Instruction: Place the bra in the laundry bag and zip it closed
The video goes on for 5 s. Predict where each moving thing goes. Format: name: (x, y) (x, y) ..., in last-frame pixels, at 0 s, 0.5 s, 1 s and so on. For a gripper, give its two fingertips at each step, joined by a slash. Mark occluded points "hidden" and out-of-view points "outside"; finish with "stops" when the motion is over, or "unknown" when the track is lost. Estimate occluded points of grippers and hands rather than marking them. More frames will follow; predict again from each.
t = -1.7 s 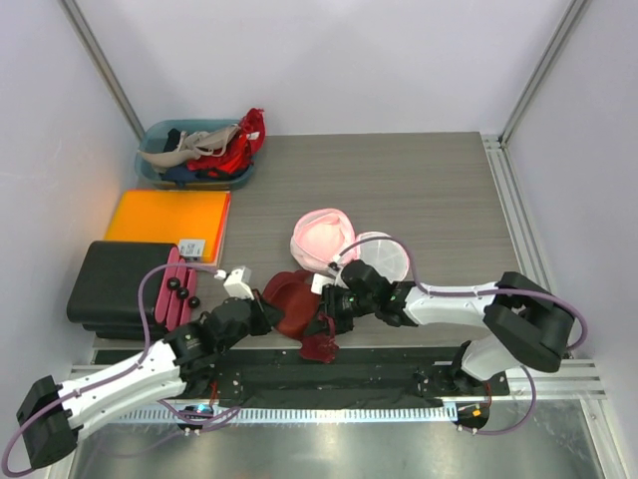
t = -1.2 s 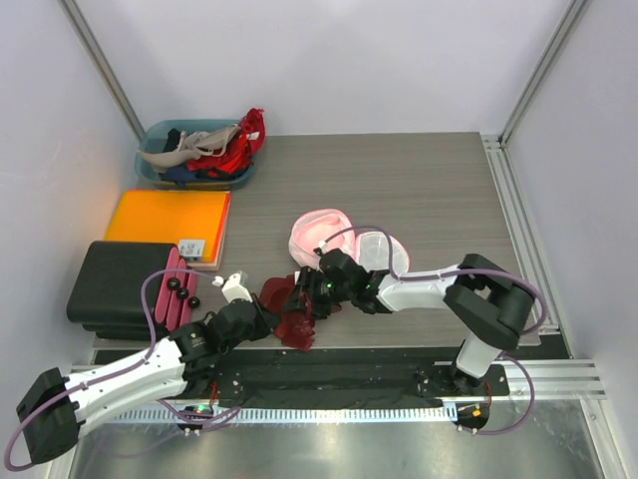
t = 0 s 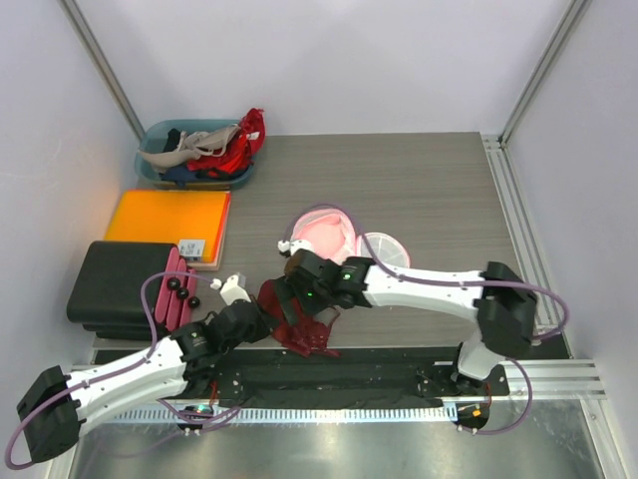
dark red bra: (295, 315) (291, 312) (287, 309) (284, 309) (273, 305) (273, 305) (275, 305) (286, 310) (298, 314) (304, 315) (304, 313)
robot's left gripper: (276, 321)/(276, 321) (276, 319)/(276, 319) (275, 320)/(275, 320) (275, 321)/(275, 321) (254, 327)/(279, 314) (225, 325)/(253, 304) (232, 312)/(264, 301) (254, 308)/(259, 307) (279, 312)/(281, 311) (285, 313)/(286, 312) (284, 313)/(286, 313)
robot's right gripper: (285, 317)/(315, 301) (315, 359)/(337, 336) (291, 360)/(314, 338) (300, 332)/(301, 331) (287, 311)/(288, 310) (287, 317)/(288, 316) (291, 317)/(292, 316) (295, 319)/(296, 318) (292, 312)/(294, 310) (291, 327)/(314, 312) (320, 354)/(343, 330)

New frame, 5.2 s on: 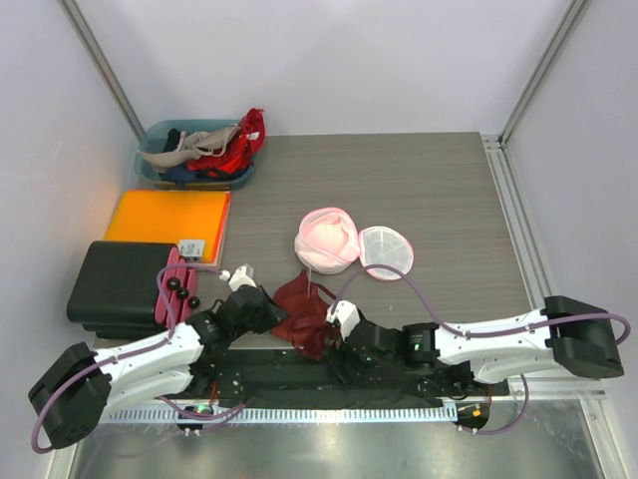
robot's right gripper: (329, 369)/(349, 343) (316, 348)/(321, 342) (304, 333)/(305, 332) (296, 325)/(303, 321) (294, 339)/(318, 319) (330, 321)/(353, 309) (331, 314)/(350, 304) (333, 302)/(354, 295) (329, 314)/(344, 308) (315, 325)/(329, 320) (303, 333)/(314, 331)

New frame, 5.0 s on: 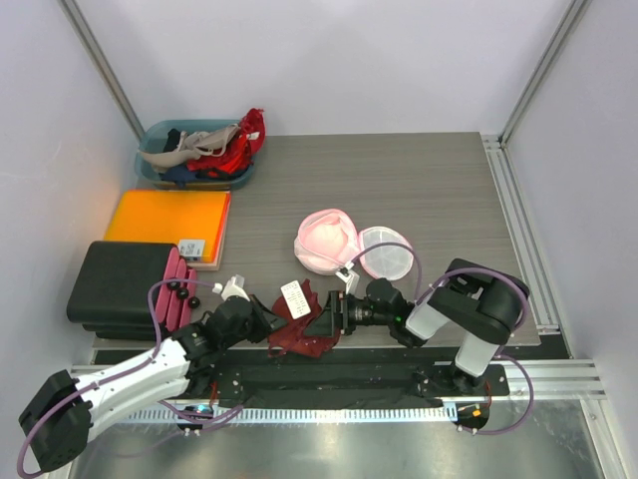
dark red bra: (302, 320) (300, 321) (299, 320) (305, 314) (354, 247) (355, 229) (340, 233) (329, 237) stops
pink and white mesh laundry bag: (351, 245) (351, 245) (351, 245) (351, 245) (351, 245) (351, 246) (346, 247) (335, 247) stops
robot's left gripper: (284, 321)/(285, 321) (284, 322)/(285, 321) (261, 322)/(276, 309) (246, 301)/(263, 291) (286, 239)/(310, 235) (303, 224)/(319, 222) (315, 219)/(315, 219) (321, 223)/(322, 222) (325, 211)/(328, 211) (328, 229)/(328, 229) (320, 233)/(320, 233)
robot's right gripper: (304, 332)/(316, 330) (302, 329)/(306, 329) (305, 328)/(306, 328) (315, 319)/(316, 318) (367, 249)/(369, 249) (363, 229)/(365, 229) (342, 238)/(344, 238) (324, 242)/(326, 242) (320, 237)/(322, 238) (320, 239)/(326, 241) (321, 237)/(337, 240)

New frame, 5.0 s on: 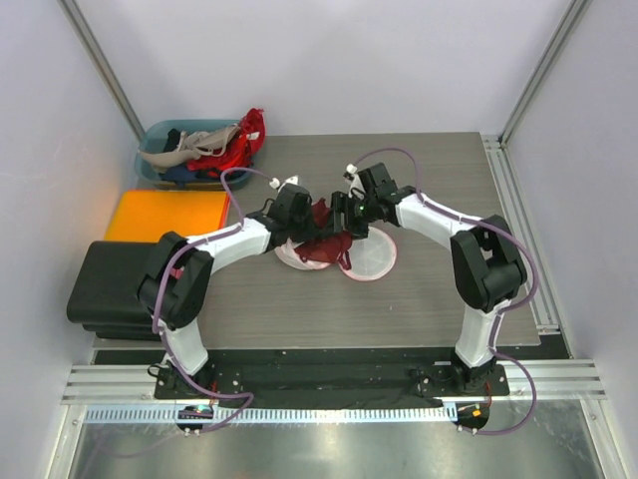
pink and white mesh laundry bag: (335, 246) (335, 249) (334, 247) (329, 240) (328, 234) (329, 229) (332, 232) (335, 235) (339, 238) stops
robot's left gripper: (320, 233)/(320, 233) (320, 233)/(320, 233) (321, 233)/(321, 233) (321, 235)/(321, 235) (325, 233)/(325, 233) (333, 234)/(333, 234) (334, 224)/(337, 223) (342, 237)/(342, 237) (337, 252)/(337, 252) (332, 246)/(337, 245) (330, 229)/(330, 229)
robot's right gripper: (321, 237)/(337, 240) (360, 215)/(389, 221) (379, 269)/(404, 275) (378, 253)/(378, 253) (367, 236)/(367, 236) (358, 195)/(358, 195) (380, 246)/(381, 246) (381, 234)/(382, 234) (379, 228)/(380, 228) stops

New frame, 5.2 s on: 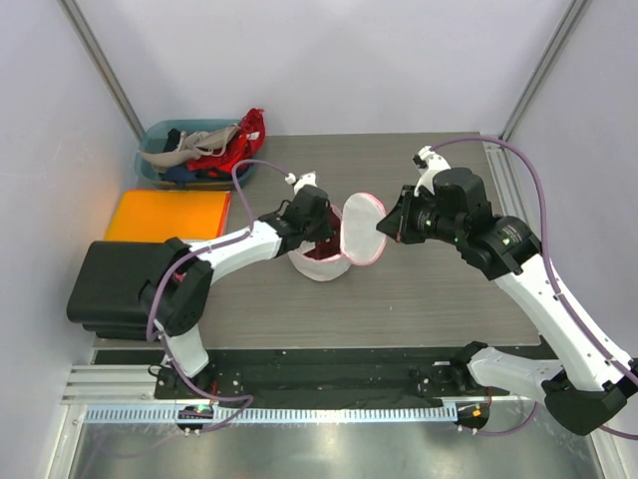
dark red bra: (323, 237) (324, 237) (321, 240) (324, 238) (324, 242) (328, 246) (338, 244) (335, 248) (331, 248) (327, 246) (324, 244)
pink and white mesh laundry bag: (335, 241) (336, 240) (337, 242) (339, 241) (339, 242) (342, 243) (347, 243) (339, 249) (334, 247) (333, 243) (332, 238)
robot's left gripper: (331, 229)/(331, 229) (325, 231)/(327, 230) (310, 210)/(314, 210) (325, 234)/(325, 234) (308, 215)/(329, 213) (287, 234)/(311, 231) (309, 236)/(309, 236) (315, 238)/(315, 238) (302, 241)/(319, 240) (323, 253)/(343, 265) (356, 247)/(375, 261)
robot's right gripper: (380, 226)/(380, 226) (385, 227)/(386, 227) (389, 227)/(389, 227) (388, 228)/(388, 228) (390, 225)/(391, 225) (391, 225)/(392, 225) (397, 226)/(398, 226) (382, 231)/(382, 231) (369, 231)/(370, 231) stops

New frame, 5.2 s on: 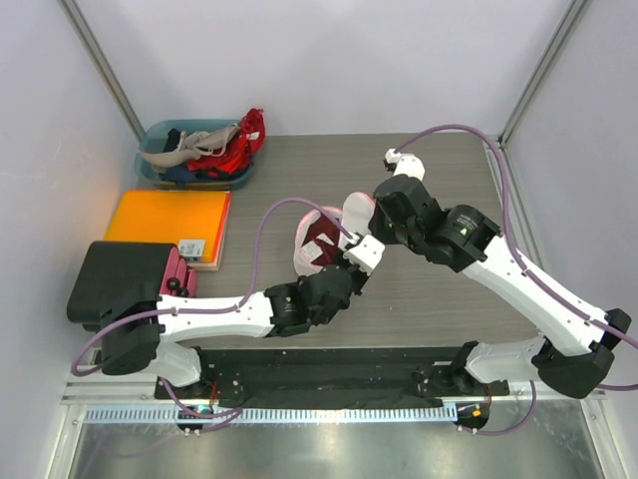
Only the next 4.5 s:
dark red bra: (323, 243) (330, 249) (331, 255) (331, 254) (332, 256) (333, 256) (331, 256) (333, 255) hidden hidden
pink and white mesh laundry bag: (332, 237) (332, 241) (333, 242) (335, 242) (336, 244) (335, 244) (335, 242) (337, 240) (340, 246) (344, 252)
robot's left gripper: (364, 250)/(368, 253) (339, 243)/(339, 243) (336, 243)/(336, 243) (341, 239)/(341, 239) (334, 235)/(334, 235) (334, 237)/(334, 237) (327, 244)/(329, 241) (302, 245)/(310, 246) (315, 268)/(329, 271) (343, 258)/(357, 260)
robot's right gripper: (371, 226)/(372, 226) (390, 222)/(426, 226) (362, 249)/(388, 253) (359, 258)/(378, 264) (360, 249)/(375, 259) (355, 246)/(366, 256) (358, 250)/(358, 250) (359, 250)/(359, 250) (359, 248)/(360, 249) (355, 249)/(359, 255)

